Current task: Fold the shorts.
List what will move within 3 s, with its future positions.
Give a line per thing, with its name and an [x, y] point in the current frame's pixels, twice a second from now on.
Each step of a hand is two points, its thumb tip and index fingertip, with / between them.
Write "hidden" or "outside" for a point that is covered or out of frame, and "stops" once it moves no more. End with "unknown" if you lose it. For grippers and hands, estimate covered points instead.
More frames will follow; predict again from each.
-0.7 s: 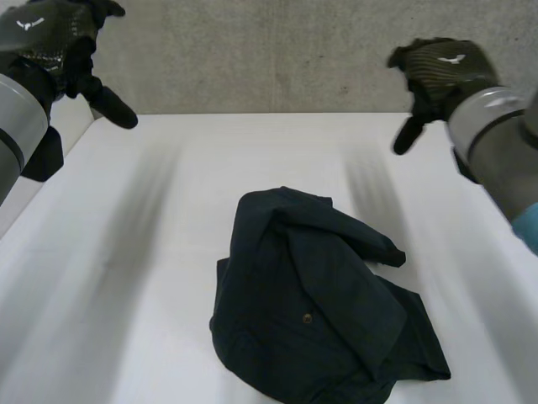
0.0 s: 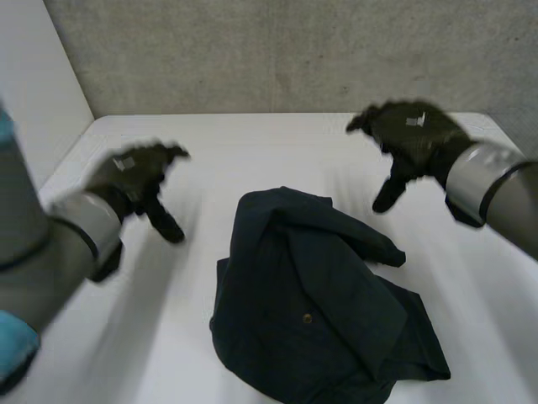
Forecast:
dark shorts: [315, 299] [317, 298] [318, 267] [320, 236] [324, 210] [329, 186] [334, 161]
left gloved robot hand: [179, 238]/[186, 154] [229, 284]/[238, 250] [279, 287]/[292, 234] [330, 290]/[346, 218] [299, 242]/[314, 183] [248, 181]/[261, 142] [197, 120]/[208, 102]
right gloved robot hand: [378, 208]/[348, 129] [398, 266]/[372, 192] [413, 253]/[392, 177] [428, 240]/[412, 163] [428, 201]/[415, 140] [425, 156]/[413, 114] [421, 110]/[411, 89]

